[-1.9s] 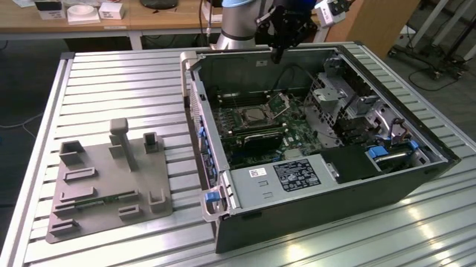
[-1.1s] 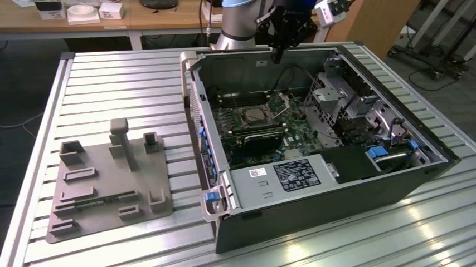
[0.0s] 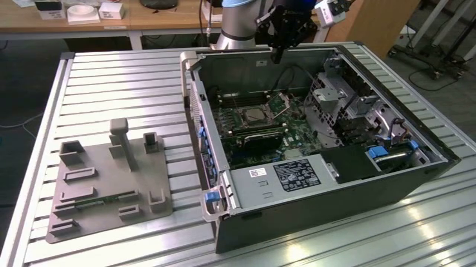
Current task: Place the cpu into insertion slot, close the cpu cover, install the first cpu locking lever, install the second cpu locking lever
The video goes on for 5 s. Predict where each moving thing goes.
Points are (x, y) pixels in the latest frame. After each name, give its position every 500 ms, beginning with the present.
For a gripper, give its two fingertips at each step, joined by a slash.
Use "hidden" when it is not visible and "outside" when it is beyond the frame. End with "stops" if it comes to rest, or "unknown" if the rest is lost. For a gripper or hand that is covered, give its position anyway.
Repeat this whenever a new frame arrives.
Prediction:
gripper: (274, 66)/(274, 66) (273, 69)/(273, 69) (273, 72)/(273, 72) (272, 75)/(272, 75) (273, 78)/(272, 78) (272, 81)/(272, 81) (270, 85)/(270, 85) (267, 88)/(267, 88) (265, 89)/(265, 89) (264, 93)/(264, 93) (263, 96)/(263, 96)

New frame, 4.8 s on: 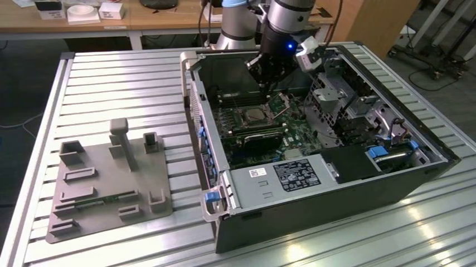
gripper: (263, 95)/(263, 95) (263, 97)/(262, 97) (262, 100)/(262, 100) (262, 101)/(262, 101) (262, 100)/(262, 101) (262, 100)/(262, 100) (263, 100)/(263, 100) (268, 100)/(268, 100) (272, 99)/(272, 99) (276, 99)/(276, 99) (278, 98)/(278, 98)

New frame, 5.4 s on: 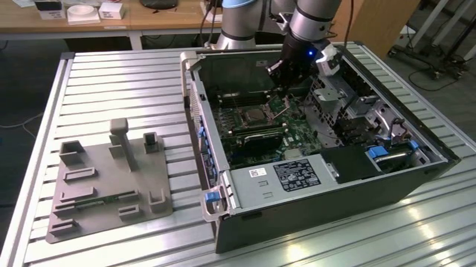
gripper: (280, 97)/(280, 97) (282, 96)/(281, 96) (285, 95)/(285, 95) (288, 94)/(288, 94) (290, 95)/(290, 95) (290, 97)/(290, 97) stops

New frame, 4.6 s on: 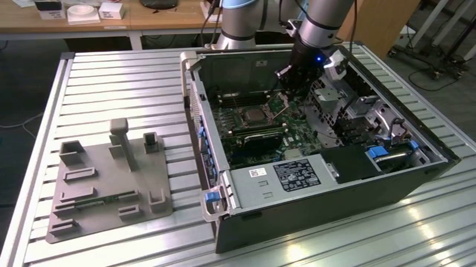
gripper: (287, 99)/(287, 99) (287, 99)/(287, 99) (285, 99)/(285, 99) (282, 100)/(282, 100) (280, 100)/(280, 100) stops

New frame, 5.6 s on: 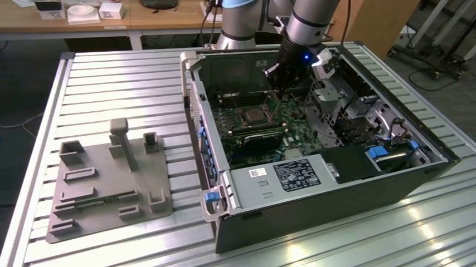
metal cpu socket cover: (271, 104) (269, 105) (267, 105) (265, 107) (262, 110) (259, 113) (256, 115) stops

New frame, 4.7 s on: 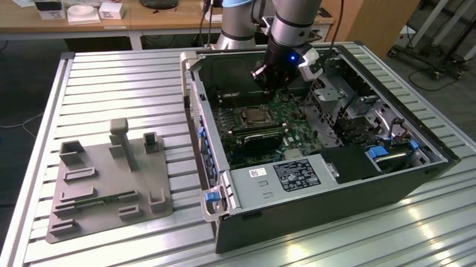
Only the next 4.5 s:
gripper: (268, 100)/(268, 100) (268, 101)/(268, 101) (268, 104)/(268, 104) (268, 105)/(268, 105) (267, 105)/(267, 105) (263, 107)/(263, 107) (260, 109)/(260, 109) (255, 111)/(255, 111) stops

